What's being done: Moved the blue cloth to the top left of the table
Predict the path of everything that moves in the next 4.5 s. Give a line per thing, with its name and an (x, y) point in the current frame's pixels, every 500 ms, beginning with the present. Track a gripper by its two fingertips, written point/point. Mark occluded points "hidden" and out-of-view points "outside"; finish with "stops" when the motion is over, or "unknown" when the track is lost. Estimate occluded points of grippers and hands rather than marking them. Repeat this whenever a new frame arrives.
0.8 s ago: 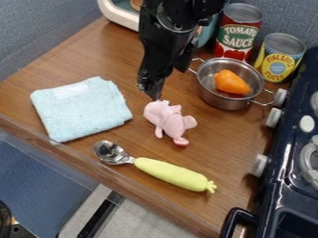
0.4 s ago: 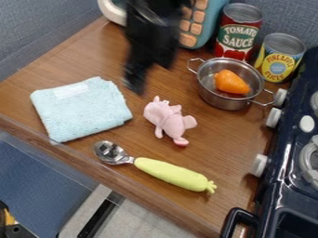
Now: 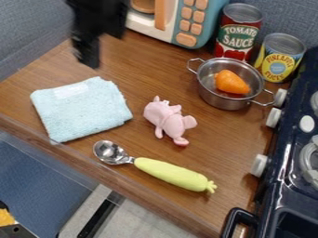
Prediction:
light blue cloth: (81, 108) (81, 108) (81, 108) (81, 108) (81, 108) (81, 108) (89, 94) (104, 65) (111, 52) (112, 49)
black robot gripper: (93, 68)/(118, 38) (43, 88)/(67, 56) (32, 104)/(55, 73) (22, 120)/(43, 91) (39, 125)/(60, 98) (59, 126)/(80, 101) (69, 110)/(87, 88) (88, 78)/(102, 60) (96, 64)/(109, 48) (97, 61)/(109, 43)

